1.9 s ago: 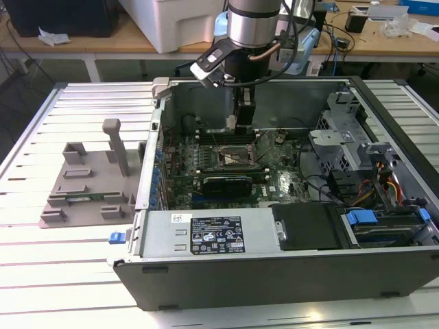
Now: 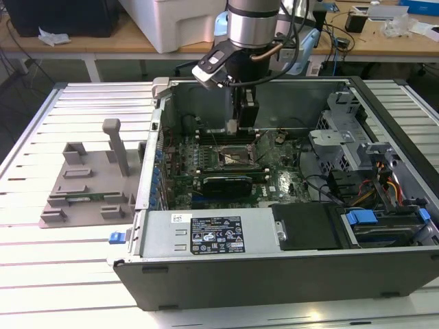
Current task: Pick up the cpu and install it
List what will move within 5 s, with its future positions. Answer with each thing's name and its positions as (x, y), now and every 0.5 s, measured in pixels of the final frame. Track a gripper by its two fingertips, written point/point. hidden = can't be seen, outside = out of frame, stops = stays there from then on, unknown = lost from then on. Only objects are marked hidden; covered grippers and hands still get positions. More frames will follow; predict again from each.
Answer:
square silver CPU: (237, 126) (237, 129) (237, 131) (237, 133) (237, 134) (236, 137) (235, 139) (235, 141) (235, 142) (235, 144) (234, 146)
gripper: (241, 136)/(238, 123) (241, 138)/(237, 125) (240, 141)/(237, 127) (240, 143)/(237, 129) (240, 144)/(237, 130) (239, 146)/(236, 132) (239, 149)/(236, 136) (238, 151)/(236, 138) (238, 152)/(235, 139) (238, 154)/(235, 141) (238, 157)/(235, 143)

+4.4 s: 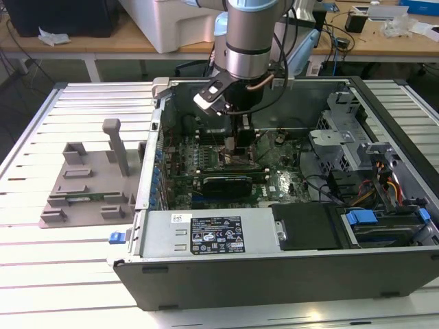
square silver CPU: (235, 143) (234, 146) (234, 148) (234, 149) (234, 150) stops
gripper: (238, 154)/(235, 140) (238, 156)/(235, 142) (238, 159)/(235, 145) (237, 162)/(235, 148) stops

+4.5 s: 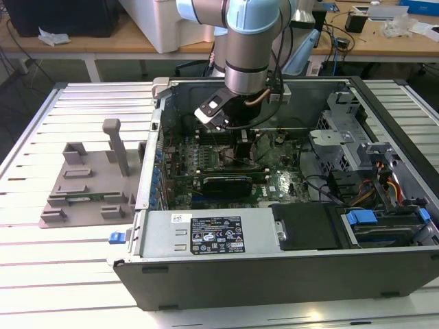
gripper: (237, 163)/(235, 150) (236, 163)/(234, 150) (236, 163)/(234, 150) (236, 163)/(234, 150) (237, 164)/(233, 147) (237, 161)/(233, 144) (236, 158)/(234, 147) (234, 155)/(234, 153) (234, 156)/(234, 156) (237, 156)/(237, 156) (239, 146)/(239, 146)

